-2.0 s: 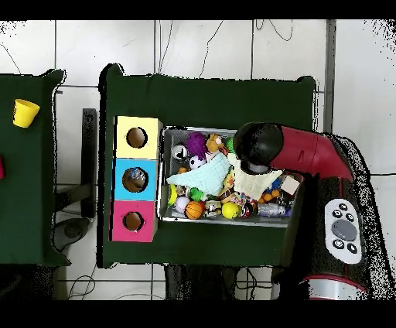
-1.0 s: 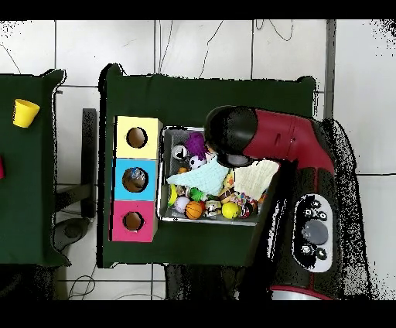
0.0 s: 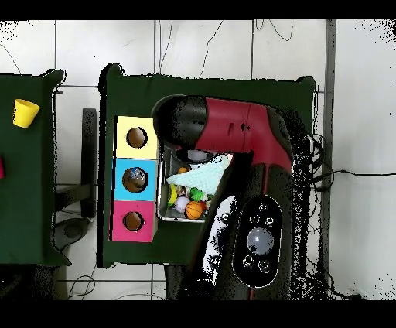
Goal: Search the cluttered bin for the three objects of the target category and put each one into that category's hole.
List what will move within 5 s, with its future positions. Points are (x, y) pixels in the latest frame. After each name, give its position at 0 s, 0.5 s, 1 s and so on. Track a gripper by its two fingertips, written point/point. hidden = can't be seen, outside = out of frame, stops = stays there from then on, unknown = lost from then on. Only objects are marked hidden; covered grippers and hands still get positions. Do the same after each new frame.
gripper: (213, 144)/(213, 144) (185, 143)/(185, 143) (155, 145)/(155, 145) (146, 147)/(146, 147) (149, 145)/(149, 145) (148, 155)/(148, 155) (145, 161)/(145, 161) (146, 157)/(146, 157) (146, 157)/(146, 157) (139, 162)/(139, 162) (128, 169)/(128, 169)

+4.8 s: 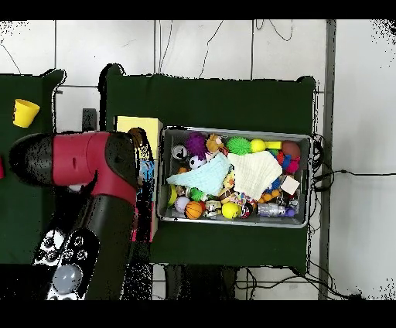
gripper: (131, 166)/(131, 166) (130, 170)/(130, 170) (154, 157)/(154, 157) (168, 159)/(168, 159) (151, 167)/(151, 167) (137, 176)/(137, 176) (143, 176)/(143, 176) (147, 172)/(147, 172) (152, 169)/(152, 169) (154, 168)/(154, 168) (155, 167)/(155, 167)

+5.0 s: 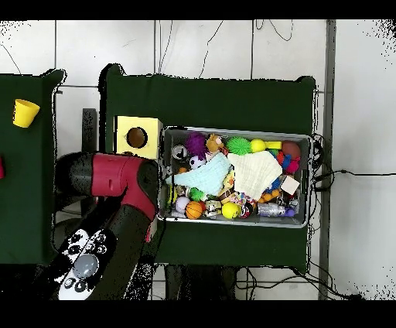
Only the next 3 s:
gripper: (155, 167)/(155, 167) (154, 170)/(154, 170) (152, 176)/(152, 176) (148, 173)/(148, 173) (146, 171)/(146, 171) (146, 171)/(146, 171) (142, 169)/(145, 172)

